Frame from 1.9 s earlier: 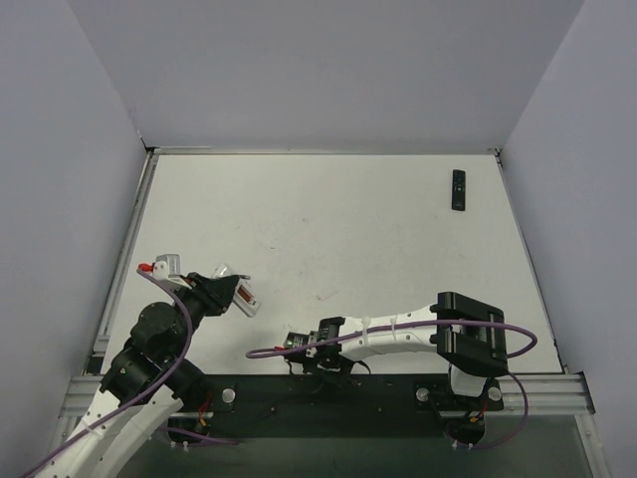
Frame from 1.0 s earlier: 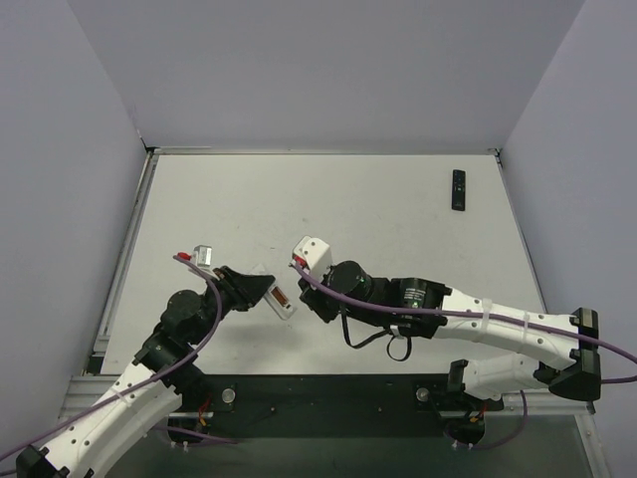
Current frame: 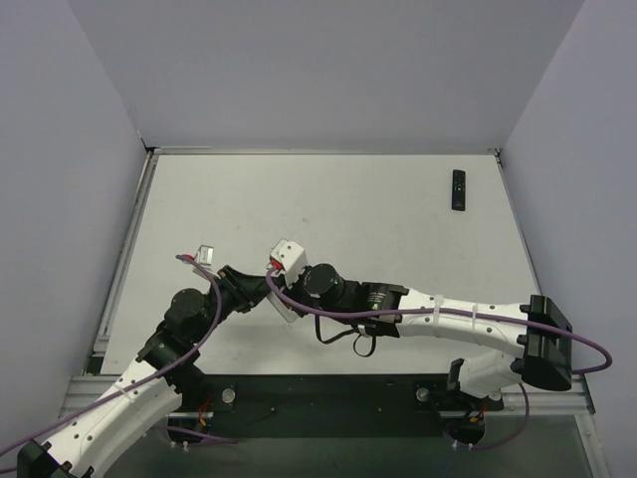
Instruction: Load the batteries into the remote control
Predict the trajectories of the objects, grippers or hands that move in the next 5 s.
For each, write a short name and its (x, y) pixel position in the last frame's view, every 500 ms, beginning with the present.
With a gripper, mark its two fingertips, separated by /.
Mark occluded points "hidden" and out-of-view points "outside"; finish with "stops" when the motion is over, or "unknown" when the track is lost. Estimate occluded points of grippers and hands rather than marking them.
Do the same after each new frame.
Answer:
white remote control: (278, 295) (278, 295) (277, 293) (277, 294) (279, 296) (281, 298) (282, 297) (285, 293) (289, 296) stops
robot's left gripper: (273, 280)/(277, 278) (273, 281)/(277, 278) (272, 280)/(276, 277) (272, 279)/(276, 277) (274, 283)/(279, 280) (274, 284)/(279, 281) (273, 281)/(278, 278) (282, 276)/(286, 274) (288, 279)/(292, 277) stops
robot's right gripper: (278, 291)/(278, 290) (279, 293)/(279, 292) (278, 292)/(281, 289) (279, 293)/(286, 285) (280, 298)/(294, 283) (281, 303)/(300, 282) (278, 315)/(294, 290) (301, 298)/(306, 277) (296, 302)/(295, 292) (291, 299)/(291, 292) (289, 298)/(288, 295)

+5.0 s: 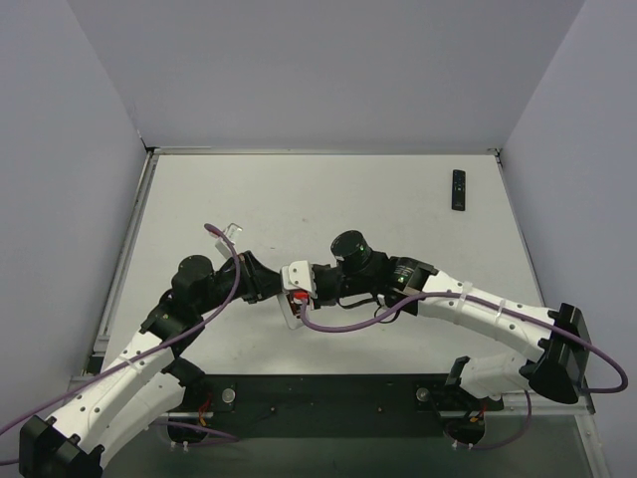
white remote control: (289, 299) (287, 297) (285, 295) (284, 291) (283, 286) (283, 285) (282, 285) (281, 286) (270, 286) (216, 280) (193, 284)
small black battery: (292, 305) (290, 303) (288, 301) (286, 297) (286, 293) (286, 292) (285, 292) (284, 293) (273, 293) (220, 286) (198, 290)
robot's left gripper: (289, 281)/(293, 280) (286, 279)/(289, 277) (283, 279)/(287, 276) (281, 275)/(285, 274) (281, 268)/(284, 269) (281, 267)/(284, 269) (281, 268)/(284, 270) (280, 269)/(283, 272) (267, 270)/(272, 271) (205, 266)/(215, 265) (181, 274)/(191, 273)
robot's right gripper: (289, 298)/(288, 296) (287, 296)/(286, 295) (287, 299)/(287, 292) (290, 305)/(292, 287) (292, 291)/(303, 273) (287, 285)/(295, 275) (286, 286)/(290, 282) (288, 286)/(294, 280) (294, 280)/(312, 264) (278, 275)/(291, 260) (245, 286)/(250, 275)

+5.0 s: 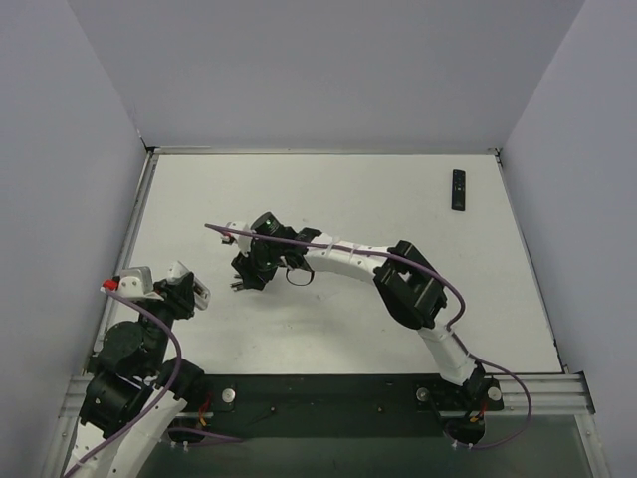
white remote control: (191, 285) (185, 286) (183, 286) (183, 286) (183, 286) (184, 286) (184, 286) (185, 286) (186, 286) (197, 286) (229, 285)
small black battery: (242, 277) hidden (242, 278) (240, 281) (240, 283) (240, 284) (240, 284) (241, 282) (246, 278) (270, 282) (277, 282)
small black battery: (196, 291) (191, 292) (190, 292) (190, 292) (190, 292) (191, 292) (191, 292) (192, 292) (193, 292) (203, 292) (235, 291)
robot's left gripper: (180, 274)/(190, 273) (172, 275)/(183, 274) (172, 275)/(183, 273) (172, 275)/(183, 274) (173, 275)/(183, 273) (173, 275)/(184, 273) (175, 275)/(185, 274) (175, 275)/(185, 273) (175, 275)/(186, 273) (186, 274)/(196, 274) (246, 279)/(252, 278)
robot's right gripper: (244, 286)/(249, 276) (237, 282)/(240, 276) (241, 274)/(242, 272) (241, 275)/(242, 272) (236, 279)/(240, 273) (234, 281)/(237, 275) (236, 284)/(240, 276) (239, 282)/(241, 277) (247, 279)/(247, 278) (279, 286)/(279, 286) (305, 279)/(306, 279)

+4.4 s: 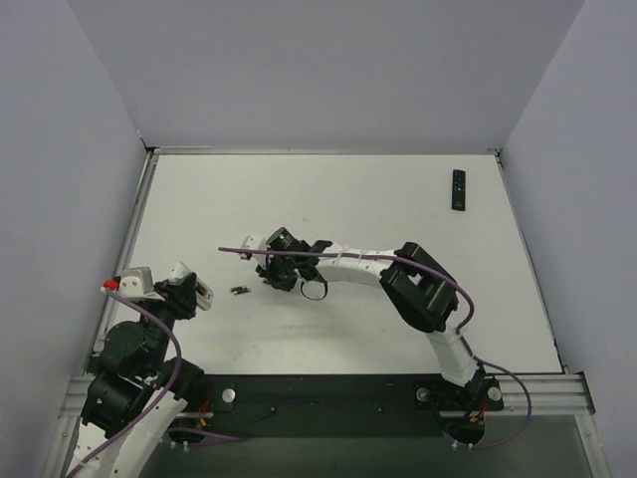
white remote control: (193, 286) (225, 285) (257, 285) (277, 285) (277, 285) (277, 287) (278, 287) (280, 287) (283, 289) (288, 291) (292, 294)
small black battery: (269, 282) (276, 282) (282, 282) (287, 282) hidden hidden hidden hidden hidden hidden (299, 297)
small black battery: (199, 292) (231, 291) (262, 291) (282, 291) (281, 291) hidden hidden hidden hidden hidden (296, 299)
robot's left gripper: (183, 274)/(193, 273) (241, 279)/(248, 278) (268, 273)/(271, 271) (271, 269)/(274, 268) (272, 269)/(274, 268) (274, 271)/(276, 270) (274, 270)/(276, 268) (274, 270)/(275, 267) (280, 277)/(281, 273) (286, 276)/(286, 272) (288, 277)/(288, 273)
robot's right gripper: (274, 285)/(274, 285) (305, 278)/(306, 278) (300, 301)/(300, 301) (296, 297)/(296, 297) (290, 299)/(291, 299) (288, 298)/(289, 298) (286, 297)/(288, 295) (278, 302)/(289, 289) (305, 275)/(311, 262) (308, 297)/(307, 287) (303, 299)/(302, 295)

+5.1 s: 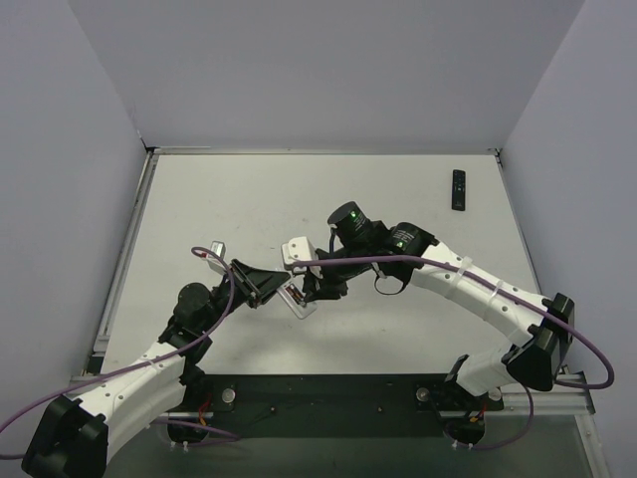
white remote control: (294, 295) (294, 295) (294, 297) (293, 301) (287, 300) (275, 303) (272, 305) (272, 305) (274, 304) (284, 312) (300, 328)
small black battery: (299, 297) (299, 297) (298, 299) (297, 304) (292, 303) (282, 307) (279, 309) hidden hidden hidden hidden
small black battery: (296, 299) (296, 299) (296, 301) (295, 306) (289, 304) (279, 309) (276, 311) hidden hidden hidden hidden
robot's left gripper: (288, 277)/(288, 273) (289, 276)/(289, 272) (289, 280)/(290, 276) (289, 284)/(290, 280) (282, 281)/(285, 278) (270, 287)/(274, 285) (265, 291)/(269, 288) (265, 291)/(269, 289) (266, 288)/(270, 285) (248, 284)/(265, 277) (176, 269)/(205, 260)
robot's right gripper: (302, 300)/(302, 296) (300, 306)/(299, 303) (298, 306)/(298, 306) (292, 308)/(292, 308) (295, 302)/(295, 295) (323, 297)/(331, 287) (310, 304)/(322, 294) (276, 314)/(294, 296) (269, 318)/(282, 303) (292, 328)/(299, 316) (306, 340)/(311, 327)

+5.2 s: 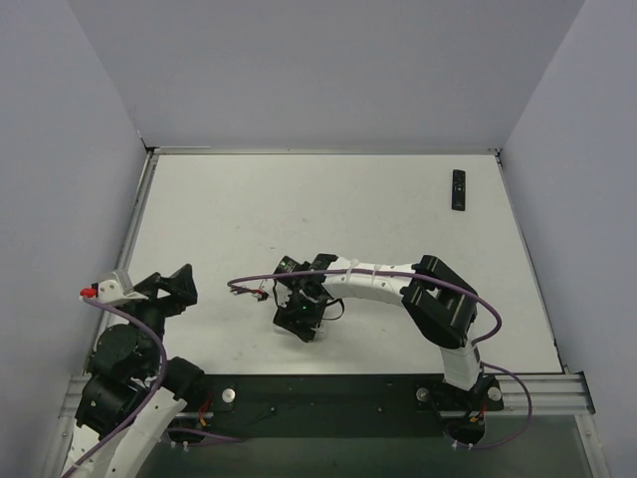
white battery cover: hidden hidden hidden (326, 294) (325, 294) (320, 290) (301, 279) (292, 279) (286, 281) (282, 283) (279, 284)
robot's left gripper: (157, 275)/(188, 265) (157, 277)/(189, 268) (159, 276)/(192, 269) (162, 275)/(195, 269) (167, 274)/(200, 268) (212, 269)/(238, 269) (264, 261)/(274, 259) (284, 262)/(282, 256) (293, 265)/(288, 260) (295, 267)/(291, 263) (290, 263)/(287, 261)
robot's right gripper: (305, 340)/(311, 323) (304, 316)/(313, 302) (309, 296)/(313, 292) (311, 299)/(315, 297) (317, 300)/(317, 300) (313, 295)/(313, 295) (298, 293)/(298, 293) (291, 293)/(291, 293) (285, 298)/(285, 298) (283, 295)/(283, 295) (282, 298)/(282, 293)

